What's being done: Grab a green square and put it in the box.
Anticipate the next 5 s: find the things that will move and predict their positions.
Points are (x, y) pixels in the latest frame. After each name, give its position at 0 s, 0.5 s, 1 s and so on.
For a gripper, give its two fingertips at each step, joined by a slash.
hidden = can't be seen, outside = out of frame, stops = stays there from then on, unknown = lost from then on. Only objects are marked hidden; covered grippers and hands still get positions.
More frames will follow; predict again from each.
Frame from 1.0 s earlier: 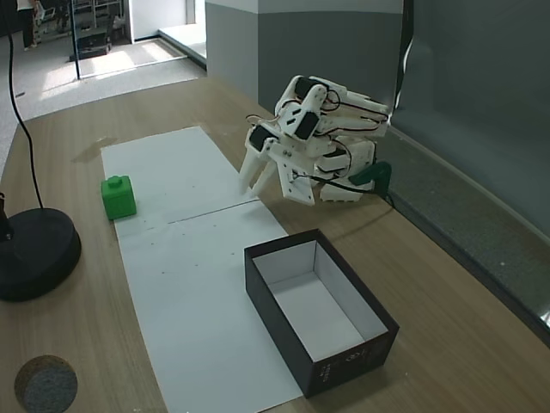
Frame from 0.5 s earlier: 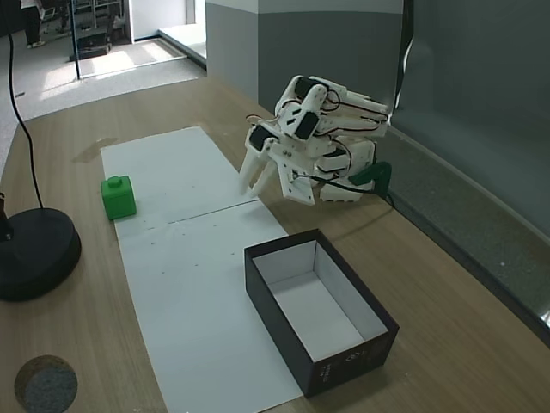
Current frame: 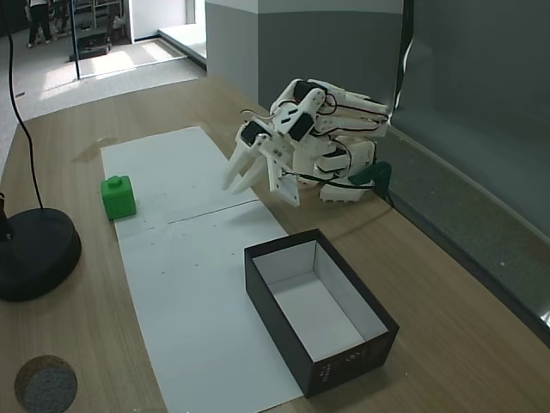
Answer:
green toy block: (119, 197) (119, 197) (119, 197) (119, 197) (119, 197) (125, 199) (212, 157) (336, 218) (327, 261) (318, 304) (318, 304)
gripper: (232, 193)/(227, 190) (186, 125)/(180, 107) (158, 132)/(130, 107) (139, 175)/(93, 172) (133, 194)/(91, 193) (134, 200)/(114, 200) (236, 160)/(218, 157) (335, 220)/(341, 228) (333, 246)/(339, 255) (327, 237)/(332, 246) (217, 60)/(217, 60)

